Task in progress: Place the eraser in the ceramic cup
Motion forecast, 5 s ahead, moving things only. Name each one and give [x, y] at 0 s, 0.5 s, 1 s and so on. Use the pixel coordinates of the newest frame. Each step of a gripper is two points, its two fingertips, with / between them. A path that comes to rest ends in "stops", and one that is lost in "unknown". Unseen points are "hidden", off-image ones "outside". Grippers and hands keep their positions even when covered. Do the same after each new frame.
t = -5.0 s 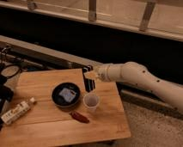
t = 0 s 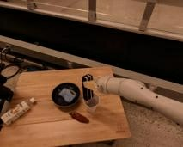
robot's right gripper: [83, 83]/[91, 78] [83, 83]/[88, 79] [86, 81]/[88, 80] [87, 81]/[91, 79] [85, 82]/[90, 79] [85, 82]/[89, 79] [84, 82]/[88, 79] [83, 82]/[88, 79] [87, 81]/[92, 78] [86, 82]/[92, 78] [86, 83]/[93, 78]

